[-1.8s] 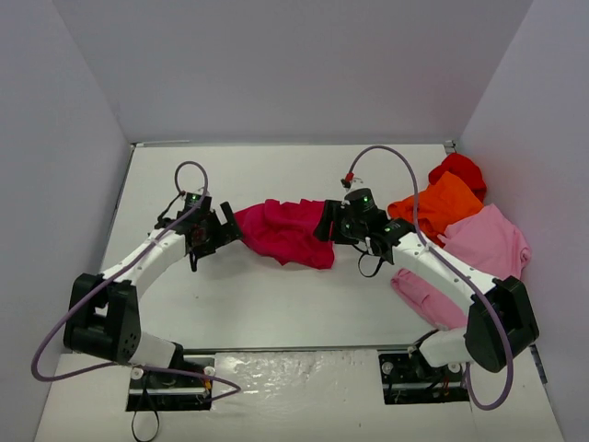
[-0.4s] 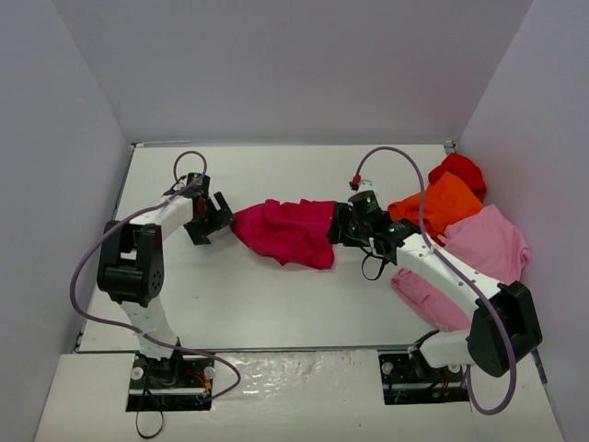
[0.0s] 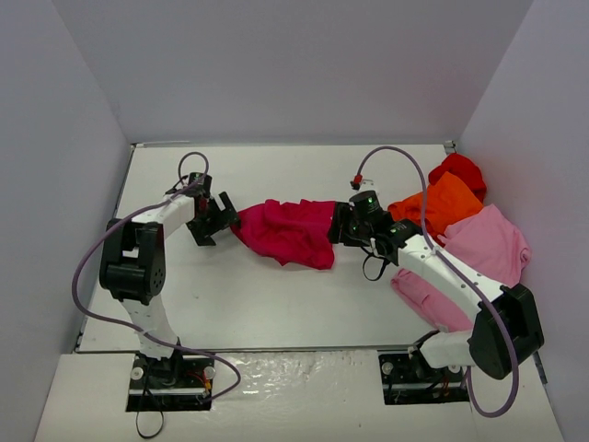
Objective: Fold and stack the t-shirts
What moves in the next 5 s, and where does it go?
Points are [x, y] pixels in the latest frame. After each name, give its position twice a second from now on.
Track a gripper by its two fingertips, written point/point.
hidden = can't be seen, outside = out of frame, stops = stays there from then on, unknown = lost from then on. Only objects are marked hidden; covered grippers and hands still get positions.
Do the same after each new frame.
crimson t-shirt: [286, 231] [286, 231] [284, 230] [249, 212] [243, 219] [239, 223] [237, 224] [236, 223] [238, 222] [244, 225] [247, 231]
robot's left gripper: [216, 243]/[240, 229] [227, 232]/[239, 224] [232, 229]/[232, 229] [199, 150]/[199, 150] [187, 162]/[187, 162] [174, 191]/[174, 191] [183, 191]/[183, 191] [182, 182]/[182, 182] [188, 183]/[188, 183] [194, 189]/[194, 189] [188, 190]/[188, 190]
robot's right gripper: [330, 234]/[344, 235] [330, 234]/[345, 235] [332, 234]/[346, 235] [332, 241]/[342, 241] [313, 214]/[322, 215] [278, 201]/[286, 202] [213, 274]/[224, 267] [212, 290]/[229, 276] [191, 292]/[212, 273] [189, 268]/[194, 264] [205, 263]/[205, 263]

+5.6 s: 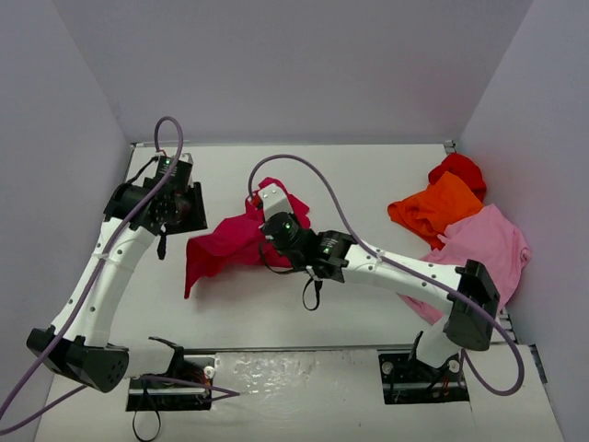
crimson t-shirt: [250, 238] [258, 253] [258, 253] [261, 251] [262, 250] [262, 250] [263, 247] [273, 221] [258, 161] [225, 204] [263, 231]
robot's left gripper: [192, 228]/[201, 227] [195, 255]/[228, 246] [214, 291]/[248, 287] [217, 319]/[250, 311] [219, 334]/[250, 321] [238, 317]/[258, 310] [247, 313]/[247, 313] [205, 183]/[205, 183] [140, 138]/[140, 138] [28, 186]/[28, 186] [146, 143]/[146, 143]
robot's right gripper: [278, 231]/[278, 231] [285, 214]/[285, 214] [293, 216]/[293, 216] [305, 229]/[305, 229] [306, 236]/[306, 236] [305, 236]/[305, 236] [306, 235]/[306, 235] [317, 178]/[317, 178] [358, 73]/[358, 73] [411, 62]/[411, 62] [371, 86]/[371, 86]

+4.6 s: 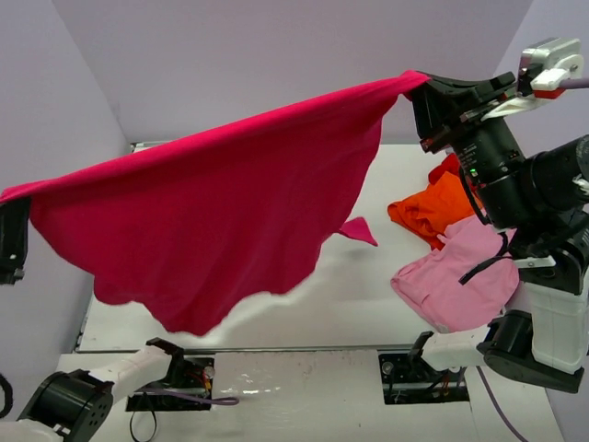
crimson t-shirt: [221, 210] [270, 235] [253, 154] [245, 148] [252, 202] [248, 242] [242, 265] [240, 270] stops
robot's left gripper: [37, 181]/[37, 181] [154, 141]/[154, 141] [154, 101]/[154, 101] [146, 143]/[146, 143] [140, 190]/[140, 190] [125, 223]/[125, 223] [113, 258]/[154, 244] [141, 247]/[162, 240] [192, 226]/[192, 226] [215, 224]/[227, 221] [221, 229]/[232, 226]
robot's right gripper: [409, 66]/[409, 66] [370, 85]/[370, 85] [366, 54]/[366, 54] [378, 111]/[378, 111] [381, 156]/[381, 156] [350, 234]/[350, 234] [350, 263]/[370, 262] [328, 235]/[344, 235] [283, 205]/[295, 204] [273, 226]/[285, 223] [280, 229]/[291, 226]

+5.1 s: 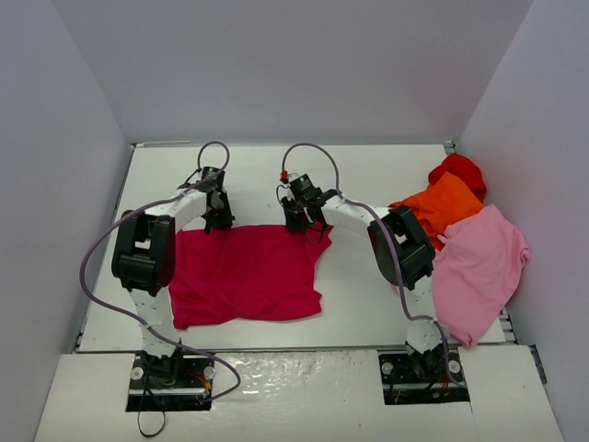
crimson t-shirt: [241, 272] [252, 251] [240, 230] [204, 236] [185, 241] [195, 252] [215, 253] [237, 248] stops
robot's left gripper: [229, 228]/[229, 228] [225, 212]/[225, 212] [192, 188]/[192, 188] [160, 148]/[160, 148] [172, 163]/[172, 163] [194, 169]/[194, 169] [245, 191]/[245, 191] [237, 189]/[237, 189] stops
robot's right gripper: [288, 229]/[289, 228] [293, 198]/[293, 198] [303, 197]/[303, 197] [325, 123]/[325, 123] [286, 223]/[302, 217] [224, 272]/[245, 260] [247, 209]/[270, 201] [265, 194]/[277, 191] [260, 197]/[272, 193] [267, 193]/[267, 193] [281, 192]/[299, 186]

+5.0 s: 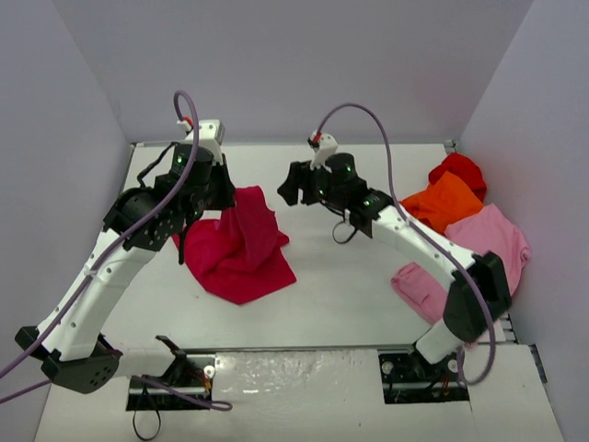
crimson t-shirt: [237, 250] [237, 250] [237, 250] [248, 244] [272, 229] [263, 227] [260, 230] [259, 239] [258, 248] stops
robot's left gripper: [232, 190]/[232, 190] [235, 193]/[235, 193] [235, 194]/[235, 194] [234, 192]/[234, 192] [214, 172]/[214, 172] [199, 151]/[199, 151] [218, 158]/[218, 158] [239, 168]/[239, 168] [202, 170]/[239, 172] [266, 238]/[299, 245] [272, 274]/[303, 281]
robot's right gripper: [279, 190]/[296, 185] [272, 216]/[285, 210] [271, 222]/[271, 221] [280, 195]/[280, 195] [313, 170]/[313, 170] [323, 175]/[323, 175] [313, 176]/[313, 176] [302, 156]/[302, 156] [326, 193]/[349, 195] [306, 241]/[330, 240] [302, 249]/[324, 252]

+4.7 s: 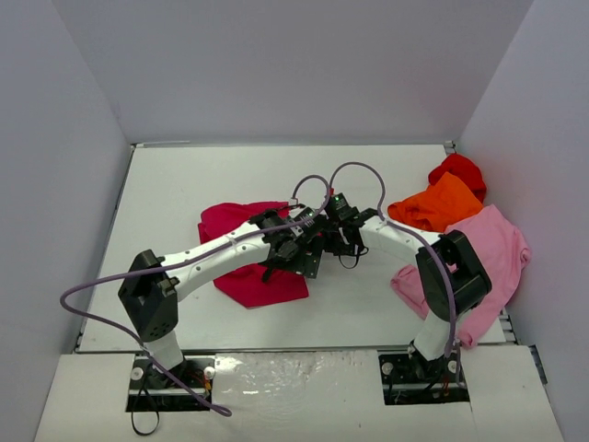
crimson t-shirt: [258, 250] [258, 250] [258, 250] [258, 250] [261, 246] [268, 228] [266, 223] [260, 221] [254, 219] [278, 225] [258, 171]
robot's left gripper: [274, 266]/[306, 274] [270, 283]/[300, 289] [281, 289]/[311, 296] [287, 287]/[317, 293] [304, 287]/[304, 287] [262, 236]/[262, 236] [159, 160]/[159, 160] [118, 148]/[118, 148] [19, 205]/[19, 205] [152, 139]/[152, 139] [158, 98]/[158, 98]
robot's right gripper: [308, 251]/[332, 253] [294, 238]/[315, 242] [308, 233]/[309, 233] [313, 232]/[313, 232] [319, 232]/[319, 232] [342, 213]/[342, 213] [394, 115]/[394, 115] [480, 56]/[480, 56] [496, 83]/[496, 83] [418, 109]/[418, 109] [405, 58]/[405, 58]

